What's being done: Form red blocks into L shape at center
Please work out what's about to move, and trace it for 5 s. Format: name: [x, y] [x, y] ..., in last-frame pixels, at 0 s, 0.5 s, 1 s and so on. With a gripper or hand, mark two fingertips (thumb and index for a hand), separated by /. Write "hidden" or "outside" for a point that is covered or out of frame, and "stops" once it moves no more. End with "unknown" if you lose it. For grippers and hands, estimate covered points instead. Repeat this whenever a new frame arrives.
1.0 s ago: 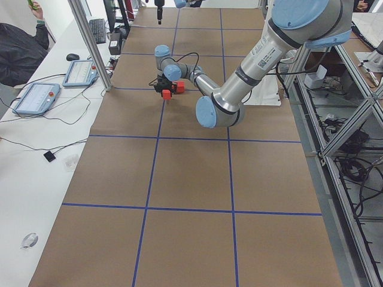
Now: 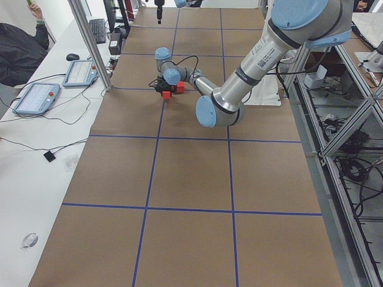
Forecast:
human hand: [31, 7]/[32, 4] [28, 8]/[30, 5] [26, 10]/[27, 6] [21, 12]/[20, 8] [17, 15]/[14, 10] [16, 16]/[13, 13] [16, 17]/[13, 13] [16, 17]/[12, 14] [16, 17]/[12, 14] [16, 17]/[13, 13] [17, 16]/[14, 12]
robot's left gripper: [171, 97]/[163, 96] [171, 97]/[164, 97] [173, 97]/[165, 97] [176, 96]/[168, 96] [177, 95]/[169, 95] [177, 95]/[169, 95] [177, 94]/[169, 95] [178, 94]/[170, 94] [181, 93]/[168, 93] [180, 92]/[167, 92] [172, 85]/[158, 84]

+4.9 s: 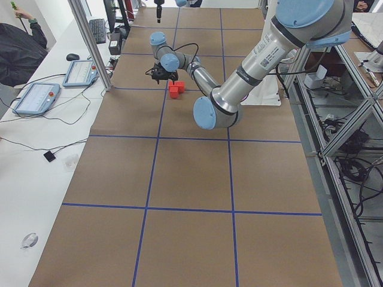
robot's left gripper: [173, 85]/[159, 84] [160, 100]/[147, 92] [149, 138]/[147, 124] [146, 170]/[153, 154] [153, 191]/[158, 171] [166, 207]/[169, 186] [172, 213]/[177, 192] stops
robot's right gripper: [159, 23]/[160, 18] [159, 19]/[160, 14] [162, 19]/[163, 13] [164, 11]/[166, 6] [171, 5]/[173, 1] [177, 3]/outside [182, 2]/outside [183, 6]/[186, 1] stops

